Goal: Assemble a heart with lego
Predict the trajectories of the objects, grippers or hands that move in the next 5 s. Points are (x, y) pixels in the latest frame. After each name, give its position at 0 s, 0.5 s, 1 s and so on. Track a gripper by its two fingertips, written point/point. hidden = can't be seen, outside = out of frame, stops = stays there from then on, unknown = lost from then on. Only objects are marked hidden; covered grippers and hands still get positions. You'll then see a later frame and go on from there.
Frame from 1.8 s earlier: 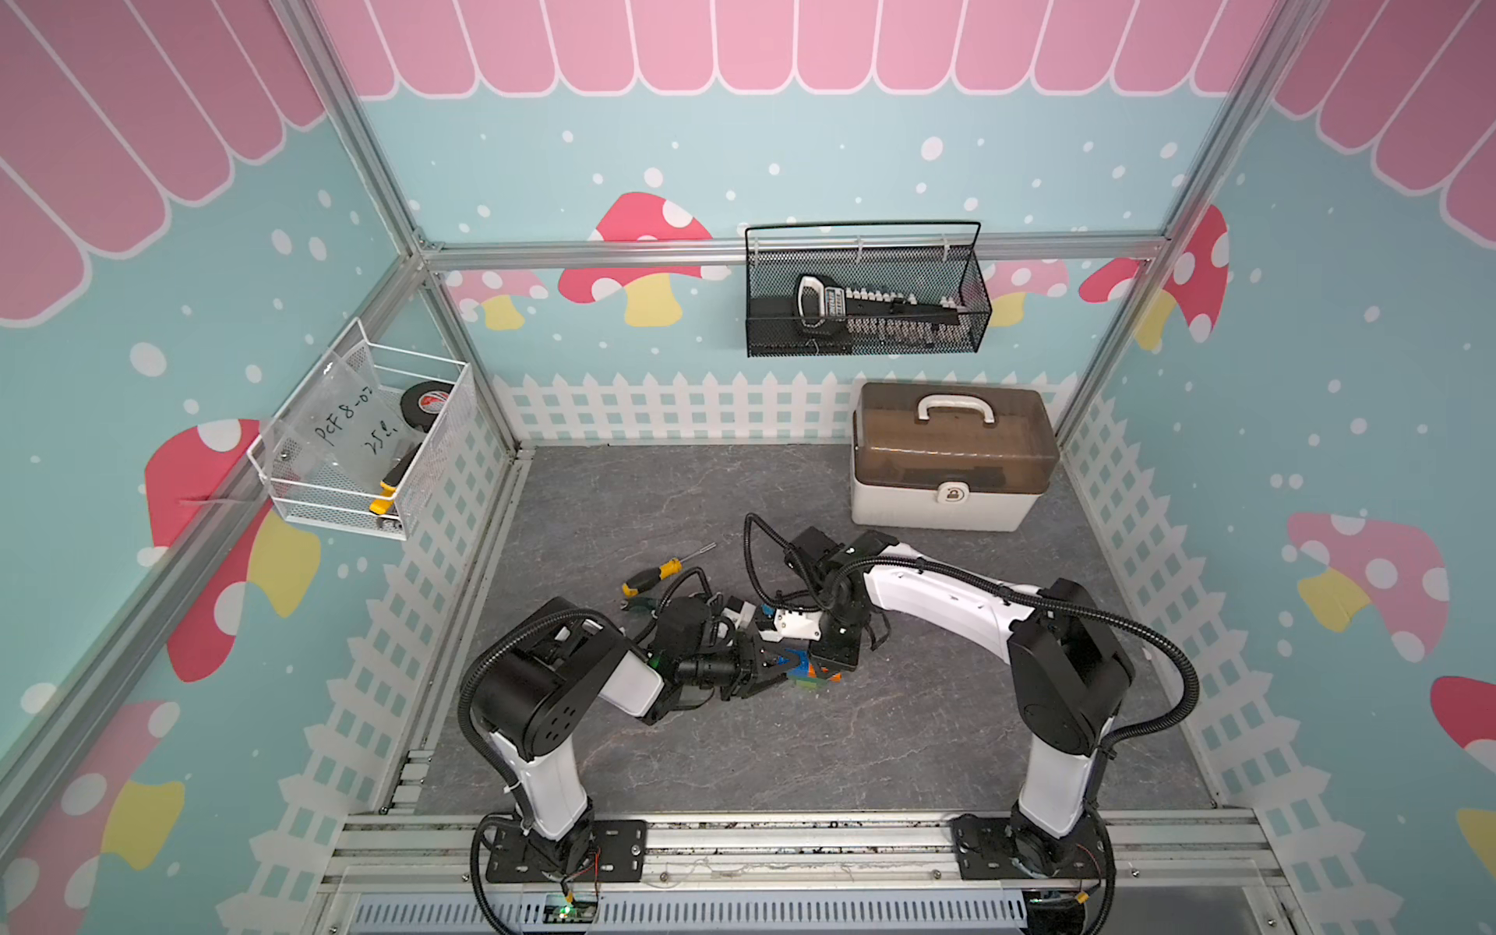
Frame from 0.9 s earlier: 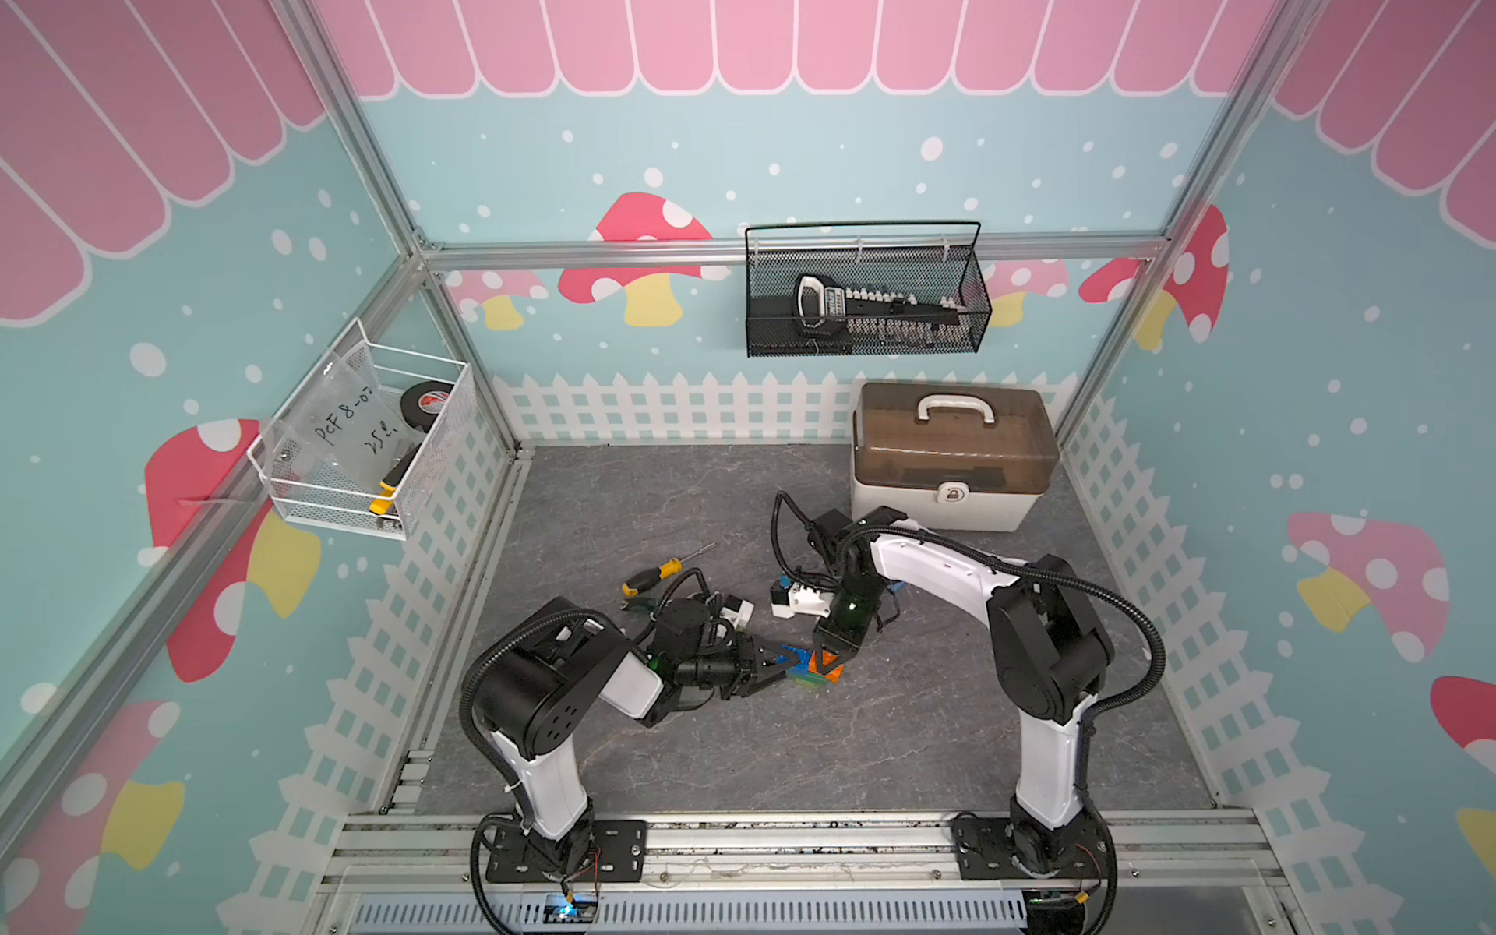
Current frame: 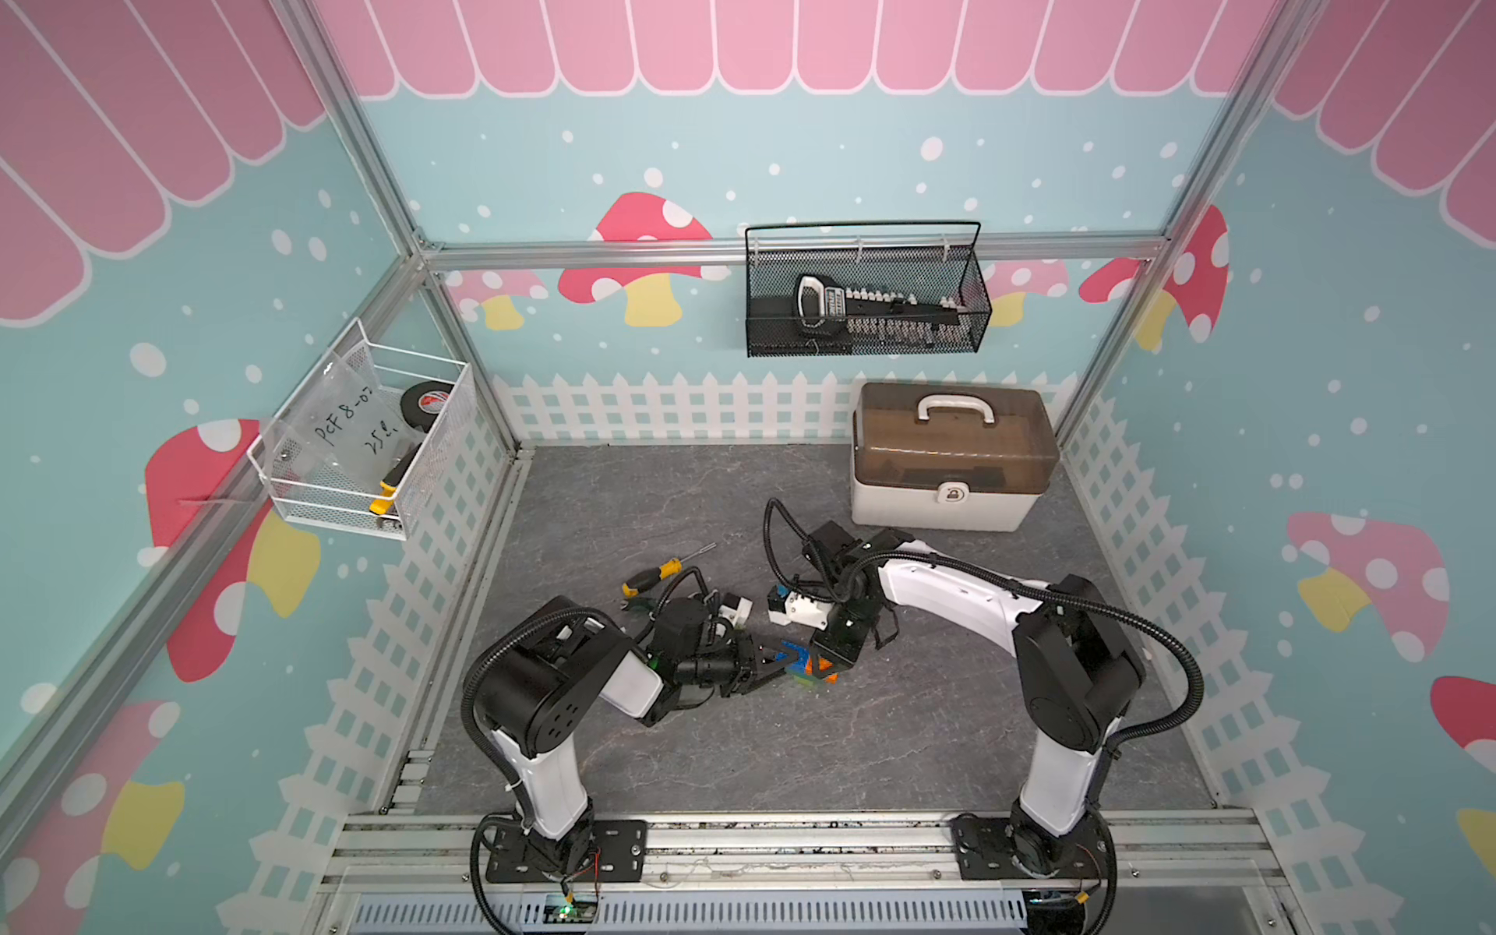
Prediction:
orange lego brick: (825, 669) (827, 670) (827, 671) (828, 671) (831, 671) (840, 669) (868, 684) (877, 690) hidden hidden hidden
robot's right gripper: (821, 674)/(826, 662) (821, 675)/(828, 664) (821, 674)/(827, 663) (820, 673)/(826, 661) (821, 673)/(826, 659) (834, 676)/(840, 662) (871, 694)/(882, 686) stops

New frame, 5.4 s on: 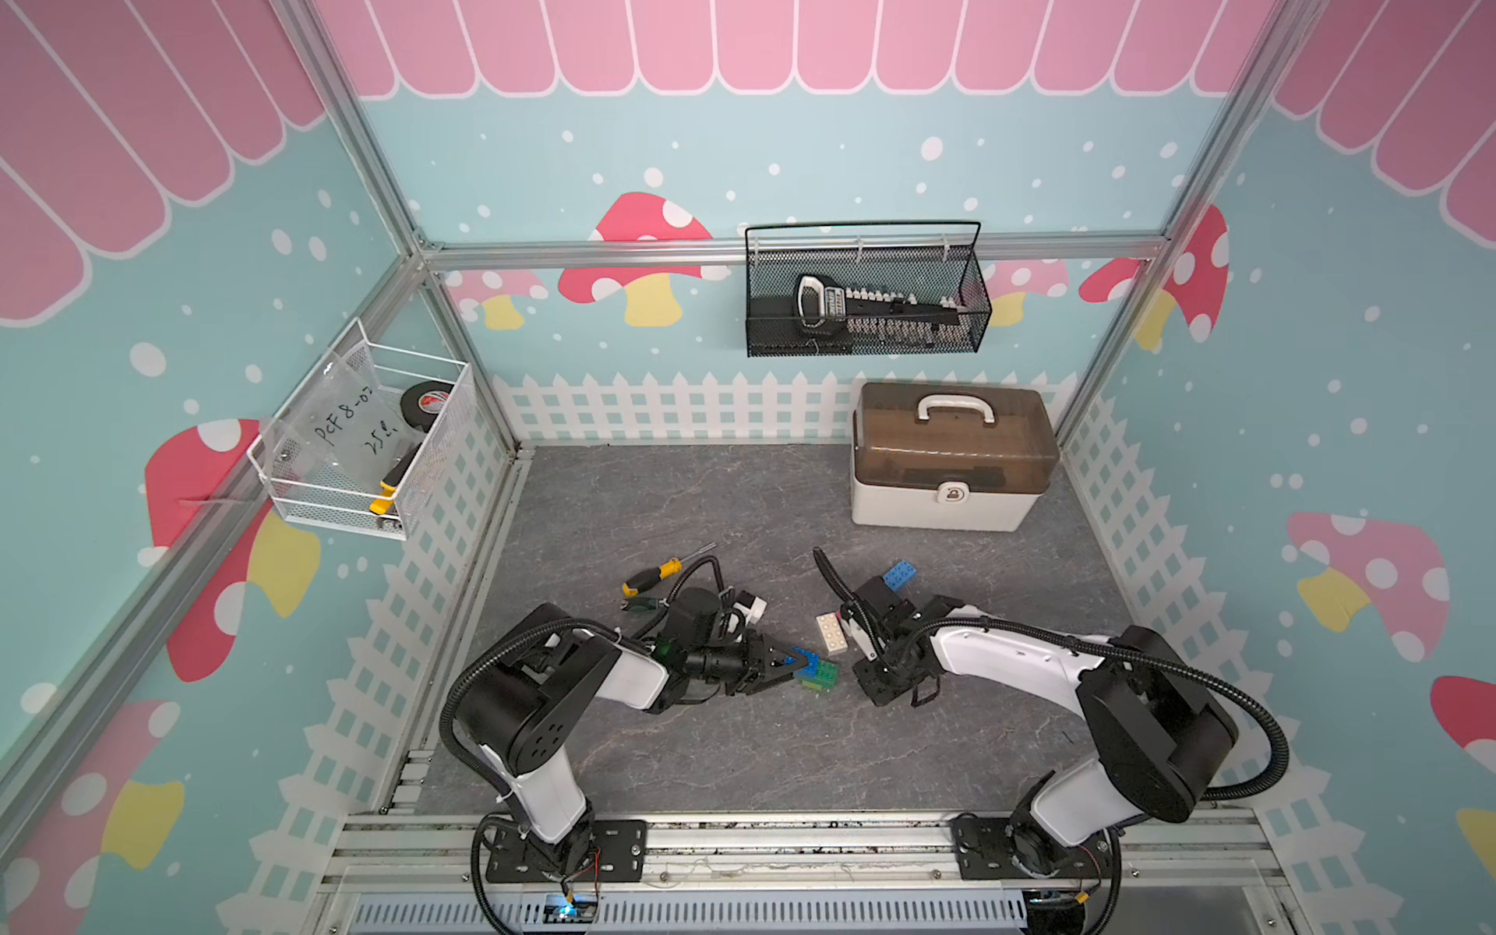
robot's right gripper: (870, 690)/(886, 680) (850, 669)/(860, 657) (842, 679)/(846, 663) (831, 681)/(834, 665) stops

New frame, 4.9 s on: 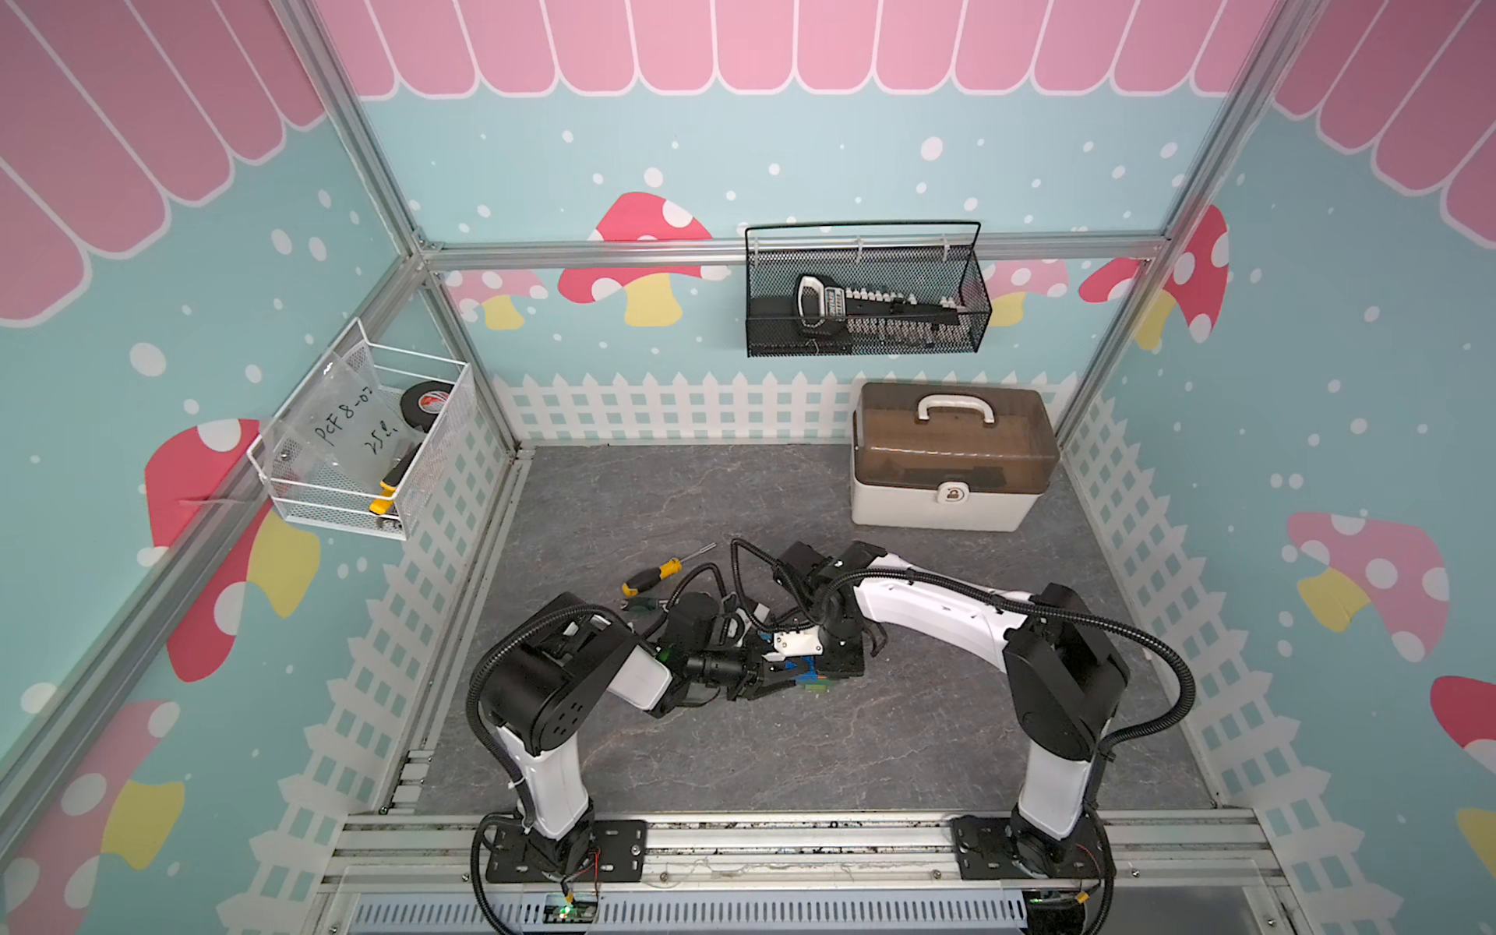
robot's left gripper: (797, 681)/(806, 671) (796, 680)/(804, 670) (792, 679)/(800, 669) (793, 678)/(800, 668) (785, 672)/(790, 662) (785, 672)/(790, 661) (785, 669)/(792, 658) (783, 668)/(793, 655) (780, 667)/(794, 647) (749, 584)/(786, 581) (750, 605)/(789, 602)
robot's right gripper: (833, 677)/(832, 660) (832, 677)/(830, 660) (828, 676)/(827, 659) (829, 678)/(827, 660) (819, 669)/(817, 652) (820, 671)/(819, 653) (826, 684)/(826, 654) (835, 648)/(850, 606) (846, 624)/(876, 596) (871, 603)/(917, 594) (828, 637)/(861, 629)

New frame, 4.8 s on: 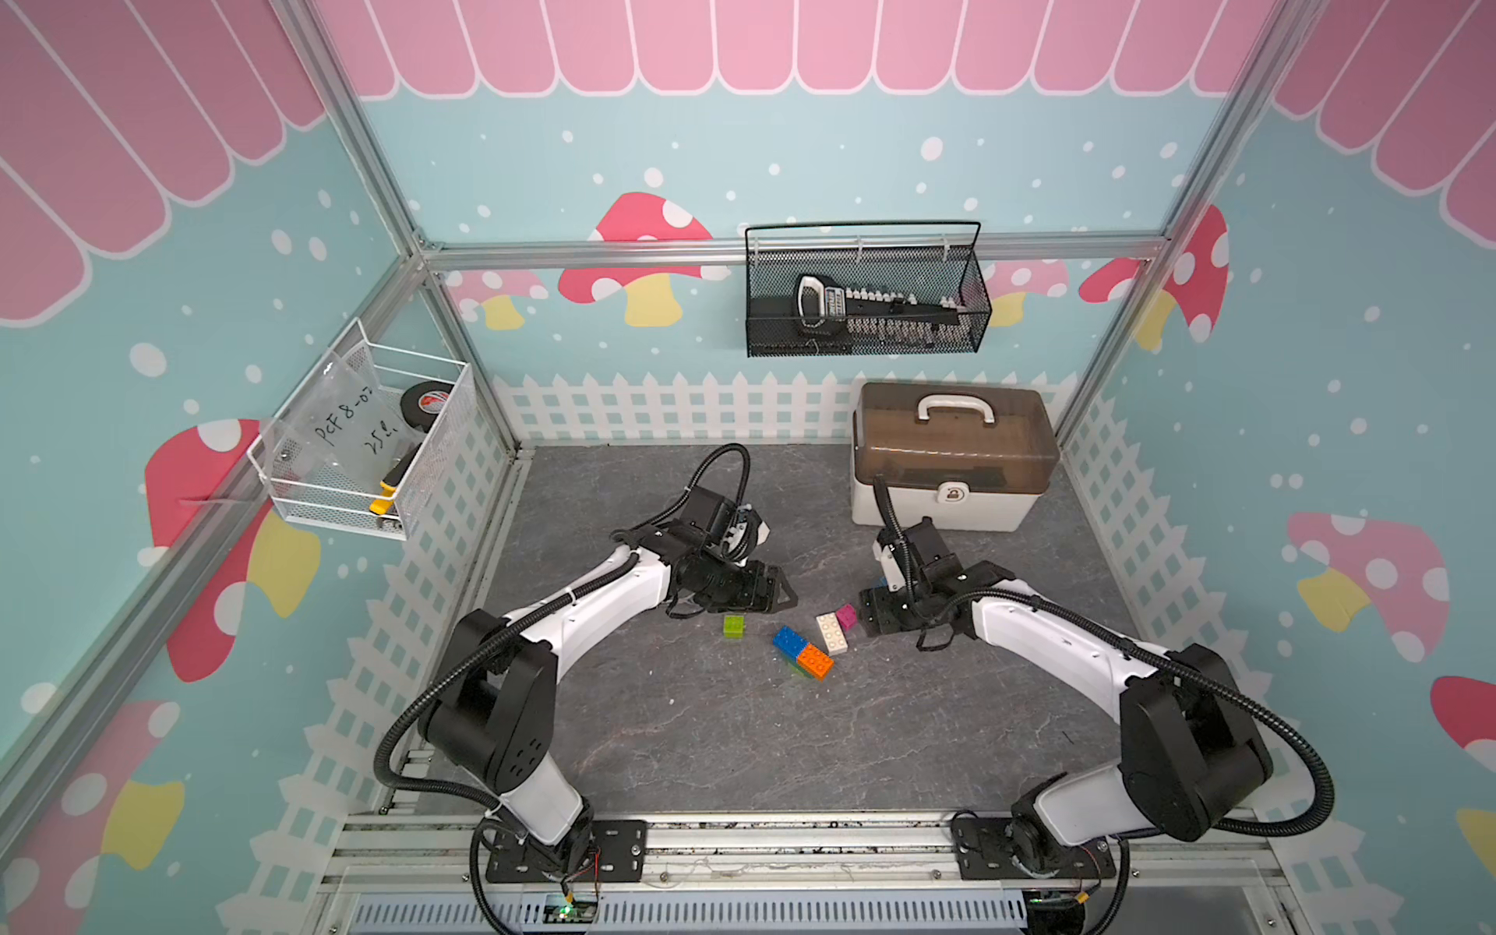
white lego brick: (832, 631) (832, 631) (824, 623) (791, 610) (783, 631) (781, 629) (782, 631) (784, 638) stops
robot's left gripper: (753, 602)/(793, 602) (741, 611)/(779, 605) (724, 629)/(759, 615) (717, 621)/(747, 604) (717, 630)/(746, 613) (717, 632)/(746, 614) (719, 633)/(748, 616) (742, 648)/(771, 632) (763, 651)/(788, 633) (772, 653)/(794, 636) (776, 657)/(794, 640)
robot's right gripper: (859, 616)/(899, 609) (825, 646)/(851, 638) (833, 635)/(846, 627) (796, 632)/(806, 620) (792, 650)/(802, 638) (790, 648)/(801, 635) (790, 650)/(803, 638) stops

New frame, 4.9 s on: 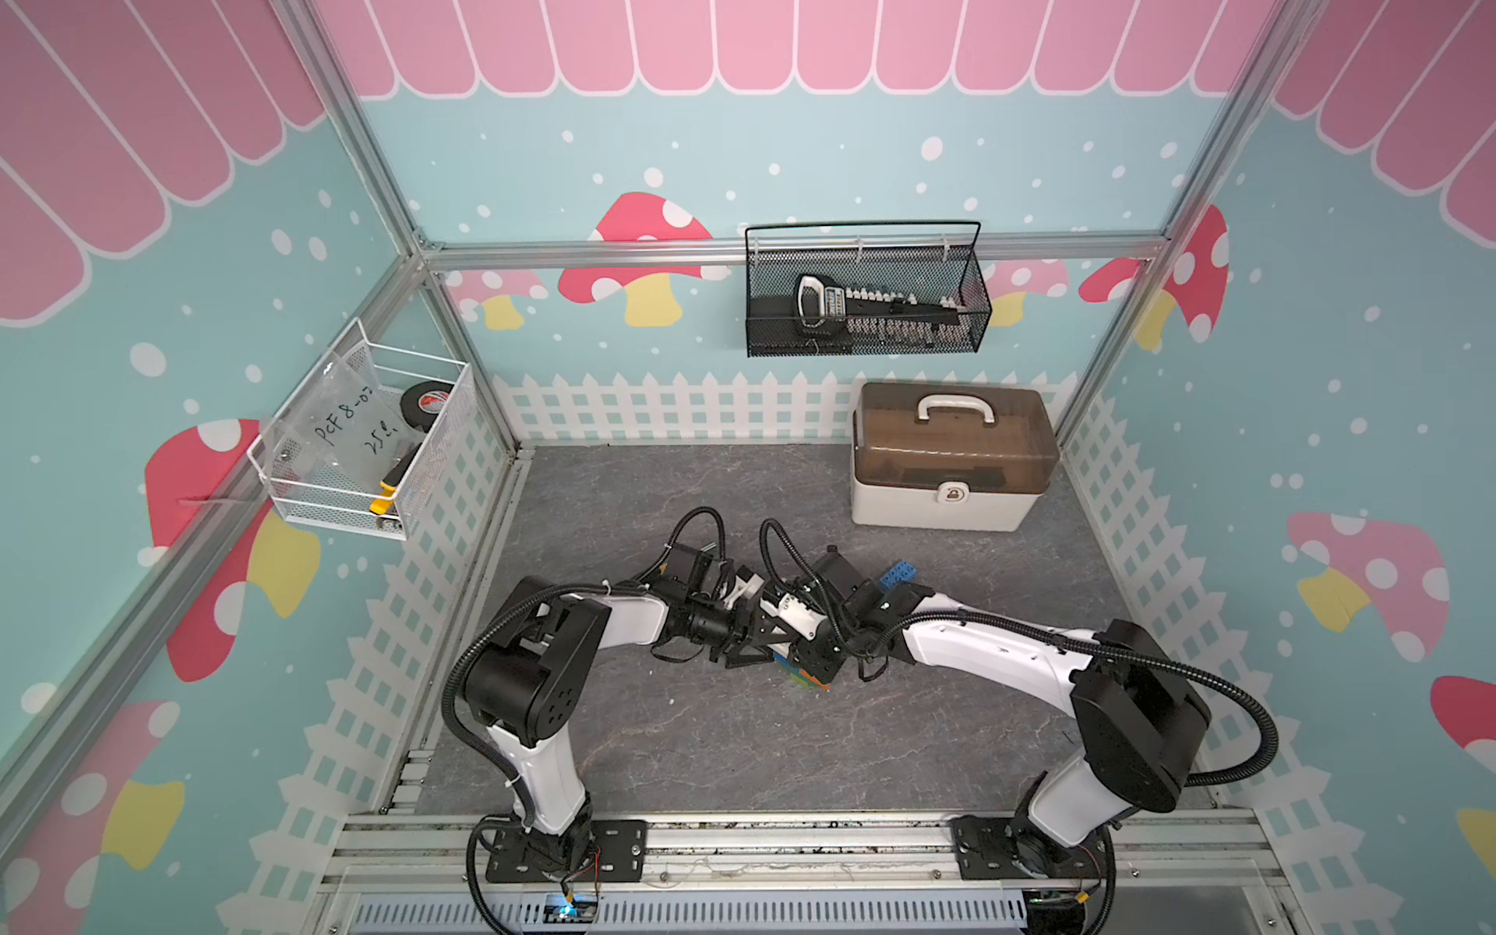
robot's right gripper: (791, 661)/(801, 647) (791, 661)/(802, 646) (793, 662)/(803, 647) (794, 662)/(803, 647) (794, 661)/(803, 646) (793, 662)/(802, 647) (795, 671)/(816, 640) (878, 594)/(927, 596) (880, 568)/(922, 587) (883, 583)/(901, 589) (877, 636)/(907, 631)

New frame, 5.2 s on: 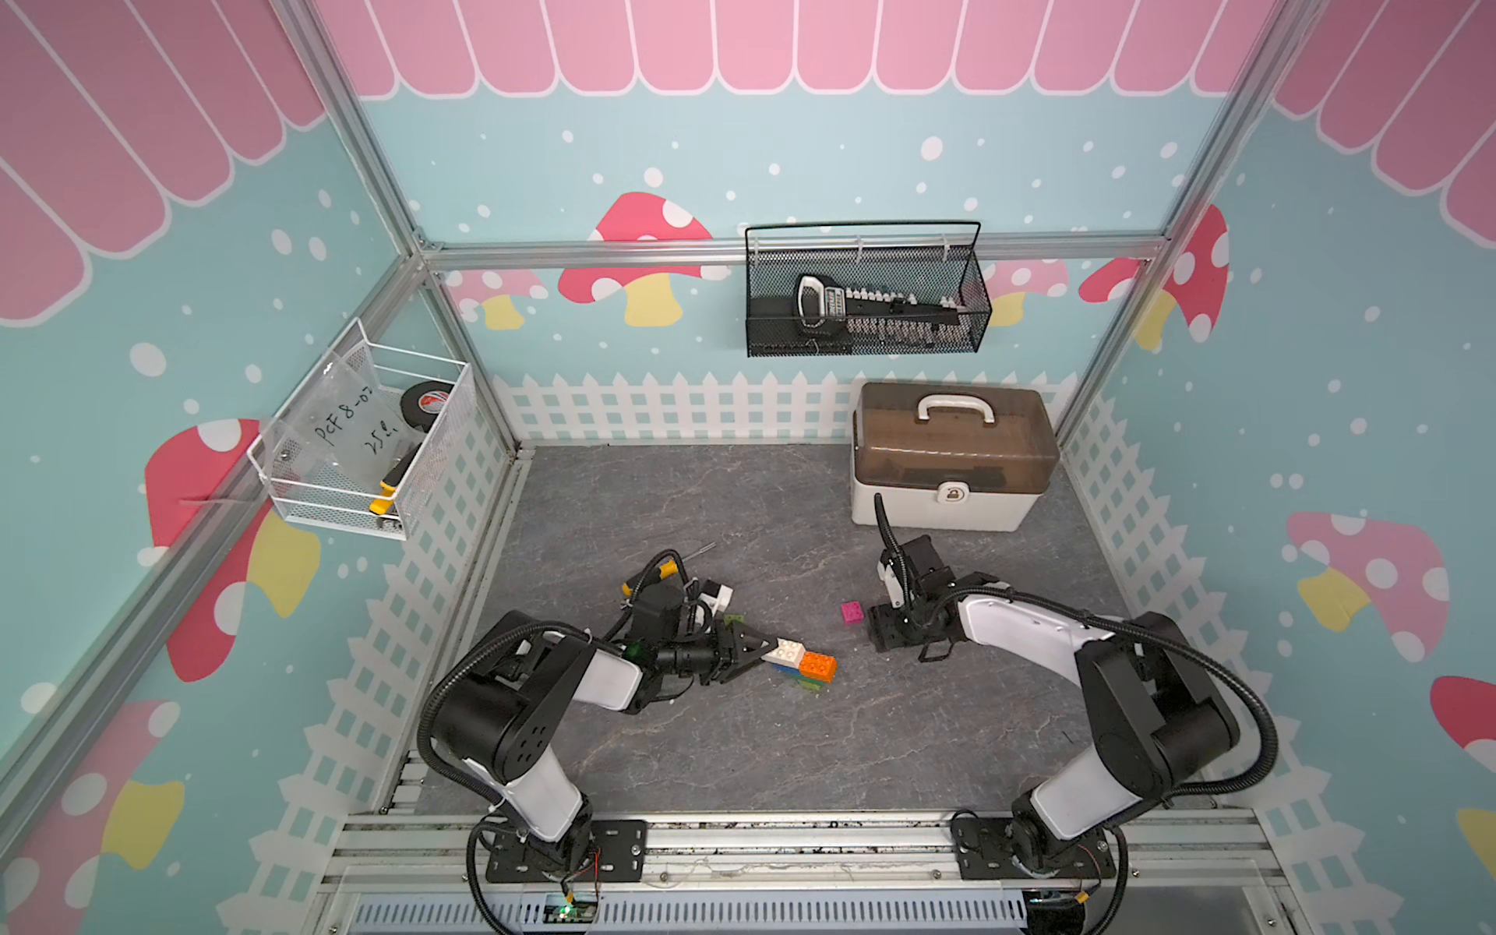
long blue lego brick: hidden (891, 617) (891, 617) (891, 617) (893, 627) (895, 629) (892, 628) (875, 625) (849, 660) (836, 665) (834, 669)
robot's left gripper: (765, 658)/(776, 646) (770, 659)/(783, 647) (777, 664)/(791, 653) (777, 667)/(797, 653) (782, 671)/(804, 654) stops
robot's right gripper: (871, 634)/(907, 627) (865, 642)/(897, 635) (854, 649)/(882, 642) (863, 648)/(894, 640) (879, 622)/(908, 614) (882, 622)/(906, 616) (879, 621)/(901, 615) (881, 625)/(894, 616) (843, 679)/(849, 663) (828, 678)/(835, 662) (829, 678)/(836, 663)

